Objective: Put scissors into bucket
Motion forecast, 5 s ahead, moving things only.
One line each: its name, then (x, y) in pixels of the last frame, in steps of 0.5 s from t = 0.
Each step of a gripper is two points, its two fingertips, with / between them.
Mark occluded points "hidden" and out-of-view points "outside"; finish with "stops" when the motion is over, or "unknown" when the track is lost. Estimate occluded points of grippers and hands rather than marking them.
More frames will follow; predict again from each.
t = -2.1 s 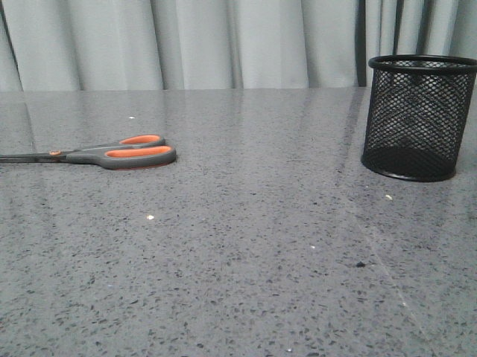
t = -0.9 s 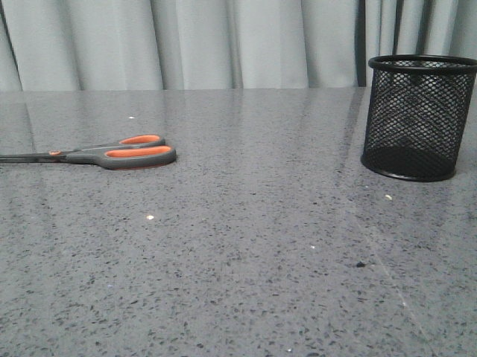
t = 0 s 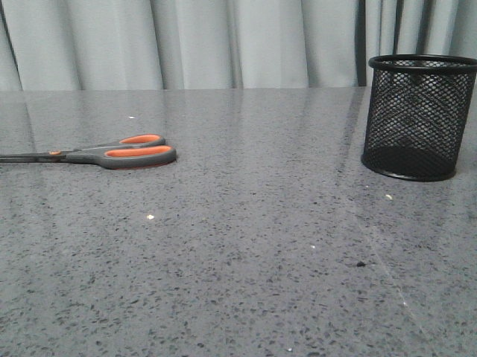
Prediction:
grey and orange scissors: (95, 154) (95, 154) (95, 154) (95, 154) (95, 154) (104, 147) (116, 135) hidden hidden hidden hidden
robot's left gripper: outside outside (75, 81)/(64, 99) (84, 118)/(71, 135) (84, 145)/(69, 163) (89, 152)/(81, 162) (107, 57)/(105, 67) outside outside outside outside

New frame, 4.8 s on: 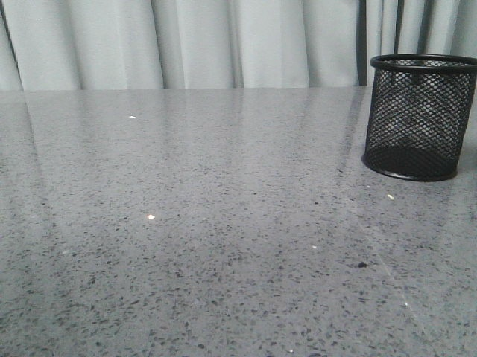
grey and orange scissors: hidden (439, 21) (441, 34) (445, 57) (449, 79) stops

